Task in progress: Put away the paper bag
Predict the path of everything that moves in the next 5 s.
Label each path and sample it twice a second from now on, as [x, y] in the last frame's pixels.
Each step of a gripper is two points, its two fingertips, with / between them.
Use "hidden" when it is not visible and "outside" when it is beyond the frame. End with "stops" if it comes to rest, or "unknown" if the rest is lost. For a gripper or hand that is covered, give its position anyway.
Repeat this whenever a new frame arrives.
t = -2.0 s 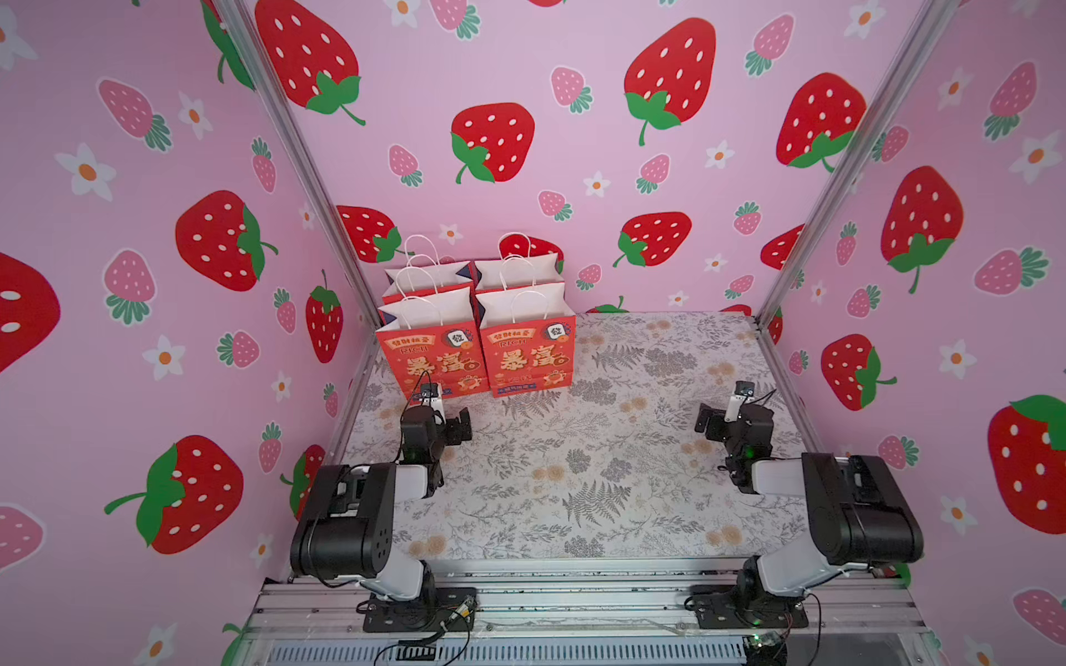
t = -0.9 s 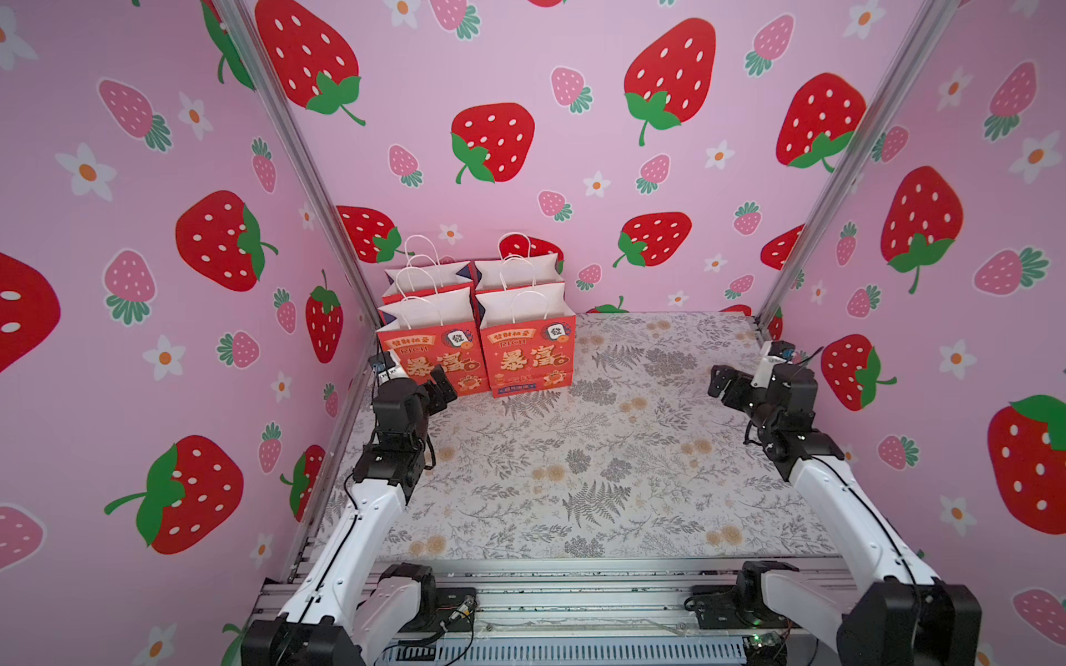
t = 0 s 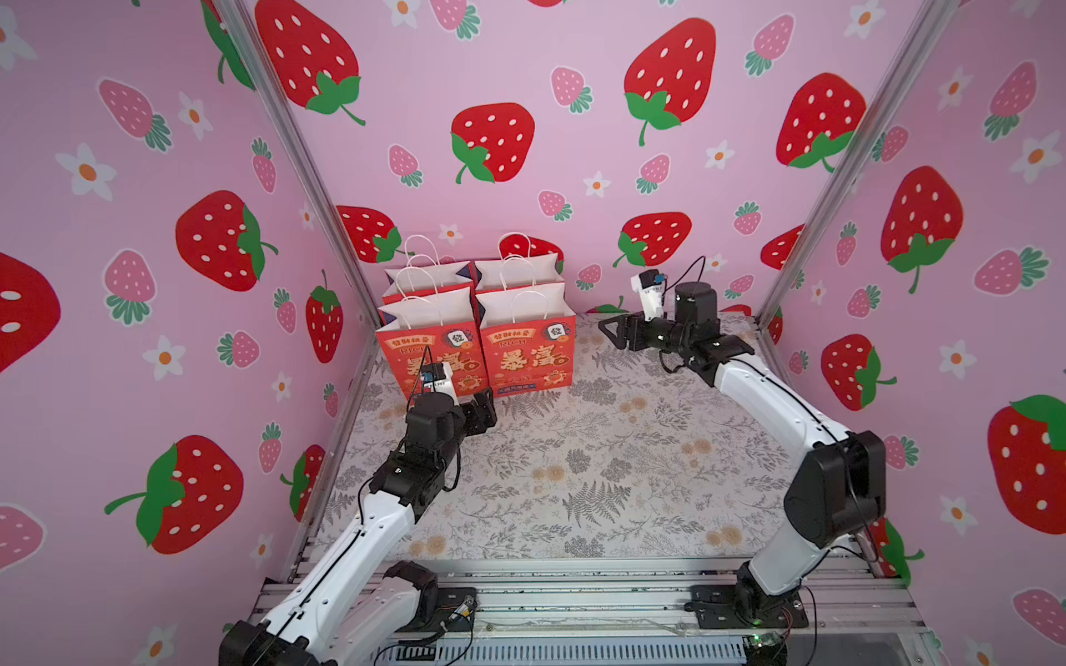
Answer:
red paper gift bag: [526, 340] [526, 340] [526, 340] [526, 343] [531, 349] [552, 363] [574, 377] [582, 386] [590, 380] stops
robot's left gripper: [456, 398]/[490, 390] [459, 395]/[494, 389] [462, 395]/[496, 390] [464, 396]/[499, 391] [468, 397]/[502, 392] [484, 386]/[520, 387] [517, 389]/[545, 394] [542, 389]/[544, 390] [547, 385]/[547, 386] [544, 379]/[545, 379] [541, 372]/[541, 372]
robot's right gripper: [600, 324]/[621, 319] [574, 306]/[590, 299] [558, 322]/[572, 313] [560, 322]/[566, 319] [572, 334]/[573, 333] [613, 338]/[614, 337] [635, 359]/[636, 358] [636, 361]/[636, 360] [646, 370]/[659, 354] [673, 392]/[696, 388] [649, 416]/[654, 411]

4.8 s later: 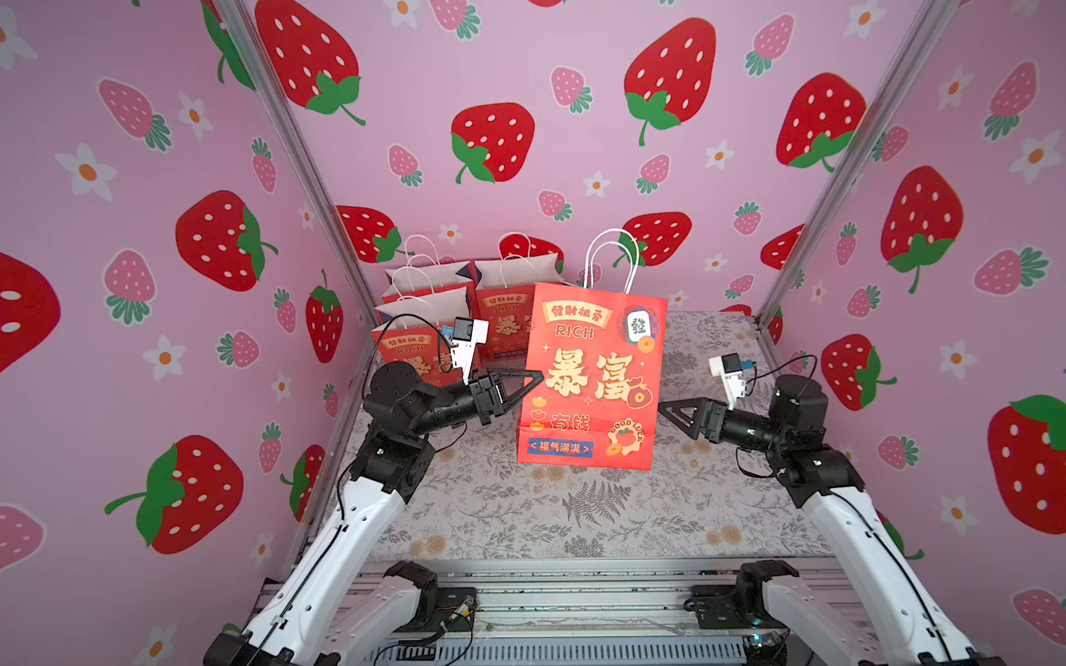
red paper gift bag: [593, 373] [597, 383] [600, 393] [600, 401] [594, 408] [591, 412] [590, 415] [596, 416] [620, 415] [625, 427] [620, 437]
robot's left gripper: [541, 375]/[541, 375] [540, 367]/[540, 367] [545, 368]/[546, 368] [547, 375]/[547, 375] [544, 382]/[544, 382] [540, 388]/[540, 388] [542, 391]/[543, 391] [543, 391]/[544, 393] [532, 394]/[552, 410] [534, 391]/[552, 411] [549, 392]/[560, 419]
robot's right gripper: [660, 406]/[672, 407] [623, 432]/[624, 423] [637, 424]/[636, 408] [651, 419]/[648, 397] [651, 409]/[648, 391] [653, 401]/[650, 385] [636, 379]/[638, 378] [636, 371]/[637, 371] [650, 369]/[650, 369] [651, 373]/[651, 373] [638, 383]/[636, 382]

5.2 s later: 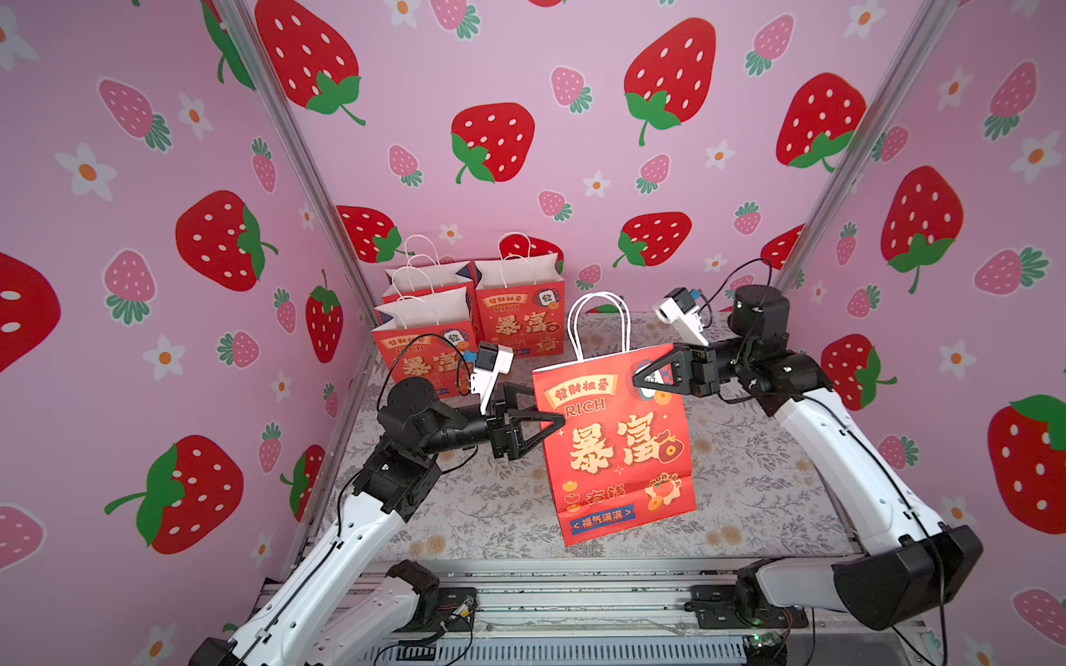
red paper gift bag: [616, 440] [600, 425] [600, 433] [601, 434] [603, 433] [625, 398] [618, 399] [609, 393] [613, 396] [613, 407] [620, 423]
robot's left gripper: [555, 398]/[563, 420] [559, 405]/[559, 406] [561, 404]/[562, 405] [557, 401]/[558, 401] [555, 398]/[559, 403] [525, 397]/[544, 424] [538, 399]/[552, 424] [558, 413]/[559, 416] [558, 409]/[559, 410] [556, 417]/[559, 425] [540, 395]/[550, 430]
robot's right gripper: [635, 381]/[634, 380] [626, 376]/[622, 374] [632, 401]/[627, 394] [636, 398]/[633, 392] [638, 394]/[637, 393] [661, 348]/[660, 348] [659, 353]/[657, 352] [645, 345]/[644, 344] [640, 375]/[631, 370] [643, 384]/[642, 383] [648, 391]/[647, 390]

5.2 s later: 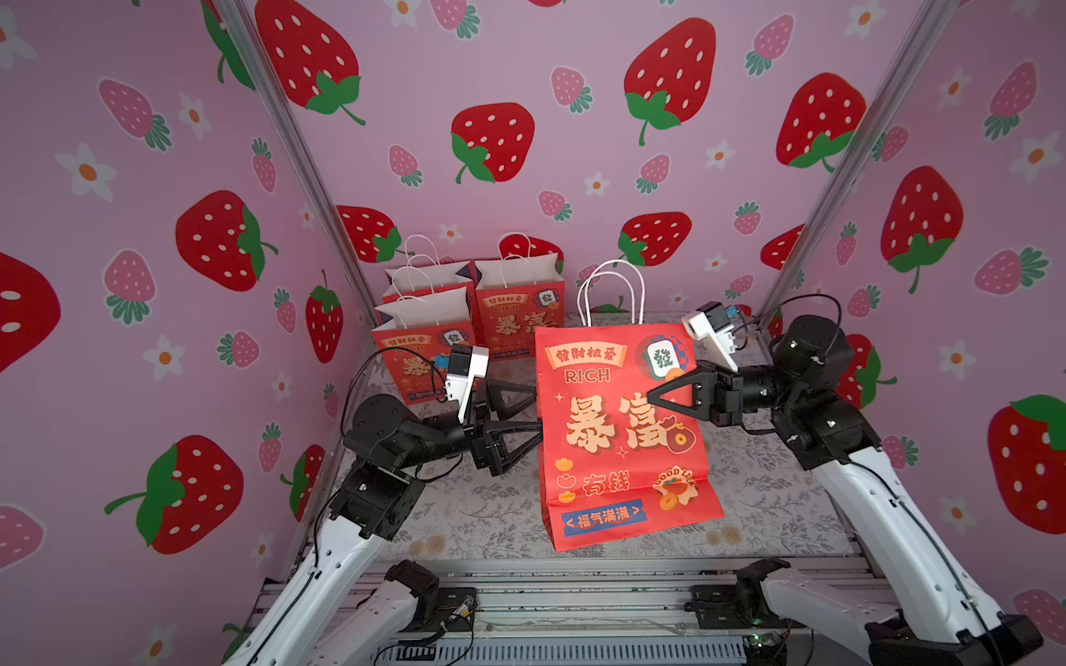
red paper gift bag: [625, 431] [625, 425] [625, 410] [621, 404] [618, 407] [614, 410] [611, 410] [609, 406] [608, 402] [609, 399] [618, 390]
robot's left gripper: [542, 393]/[550, 427] [535, 387]/[542, 421] [556, 394]/[561, 420] [572, 411]/[575, 424] [575, 417]/[575, 418] [571, 419]/[571, 420] [566, 420]/[566, 421] [565, 425]/[570, 437] [568, 431]/[568, 432] [567, 429]/[567, 429] [542, 403]/[559, 429]
robot's right gripper: [650, 396]/[649, 395] [661, 394]/[660, 393] [661, 389]/[659, 388] [655, 387]/[654, 386] [649, 394]/[646, 390] [649, 427]/[641, 415] [640, 421]/[640, 419] [644, 415]/[643, 415] [646, 426]/[644, 418] [647, 427]/[645, 424] [650, 413]/[650, 413]

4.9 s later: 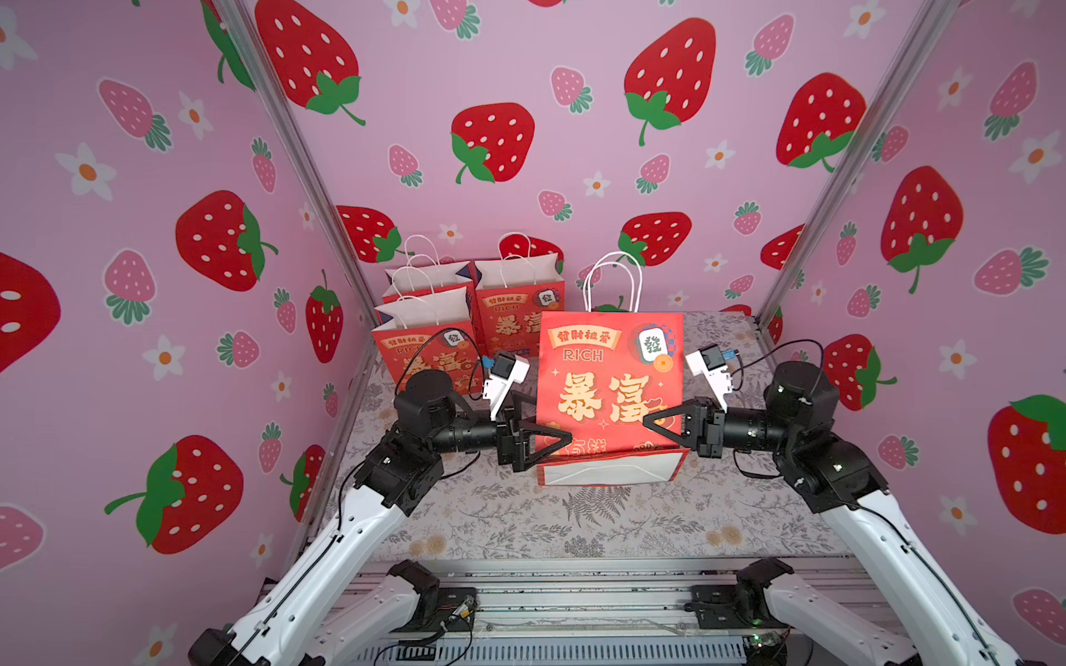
red paper gift bag: [611, 395] [645, 370] [613, 375] [602, 384] [609, 390] [625, 394] [640, 397] [659, 402] [687, 411] [696, 407] [697, 399]
robot's left gripper: [557, 410]/[569, 437] [521, 388]/[541, 405] [541, 391]/[556, 407] [556, 401]/[561, 410] [559, 405]/[559, 406] [559, 403]/[562, 408] [559, 402]/[563, 408] [546, 400]/[556, 410] [502, 398]/[524, 406] stops
robot's right gripper: [645, 418]/[645, 418] [667, 394]/[667, 394] [639, 397]/[639, 397] [634, 406]/[634, 405] [651, 425]/[645, 412] [632, 423]/[632, 421] [636, 424]/[636, 423] [683, 417]/[685, 417] [698, 422]/[700, 423] [705, 395]/[707, 395] [711, 396]/[718, 399]

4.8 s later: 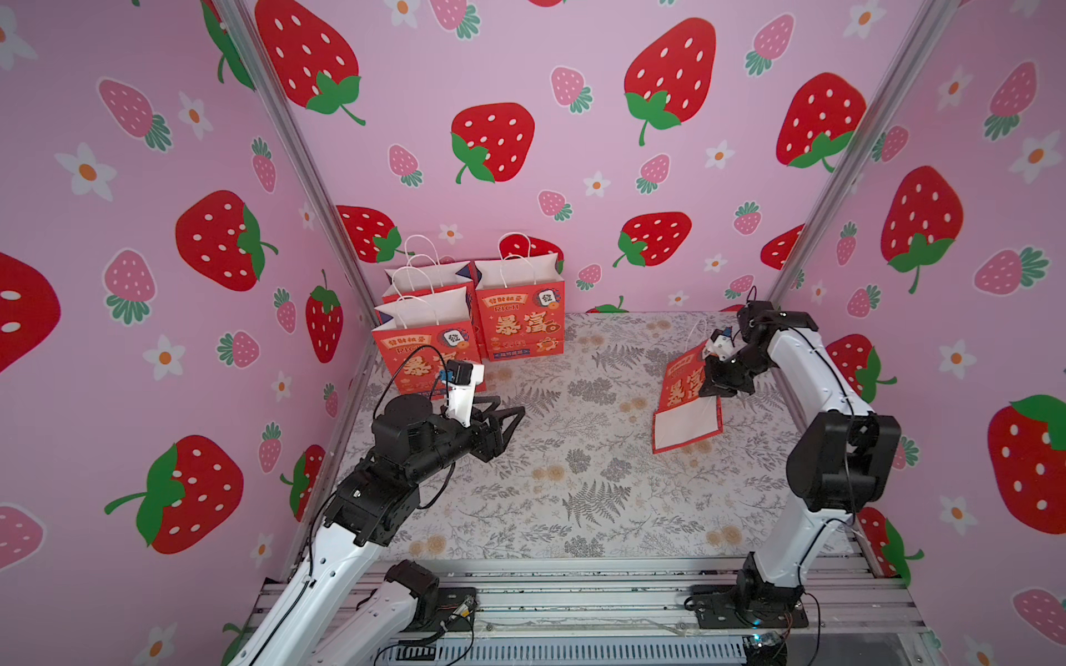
red paper gift bag: [690, 398] [708, 401] [686, 418] [686, 418] [686, 419] [688, 421] [700, 425] stops
robot's left gripper: [501, 400]/[523, 410] [506, 400]/[527, 411] [506, 400]/[527, 411] [503, 400]/[525, 409] [478, 399]/[502, 401] [453, 404]/[476, 400] [450, 406]/[472, 401] [434, 410]/[457, 403] [408, 420]/[444, 402] [383, 407]/[410, 382] [383, 419]/[408, 397]
robot's right gripper: [701, 396]/[703, 396] [724, 396]/[736, 401] [743, 395]/[769, 401] [664, 402]/[686, 400] [628, 417]/[646, 415] [640, 446]/[660, 446] [666, 455]/[686, 455] [636, 432]/[656, 429] [556, 435]/[587, 417] [519, 397]/[545, 378] [478, 361]/[500, 345]

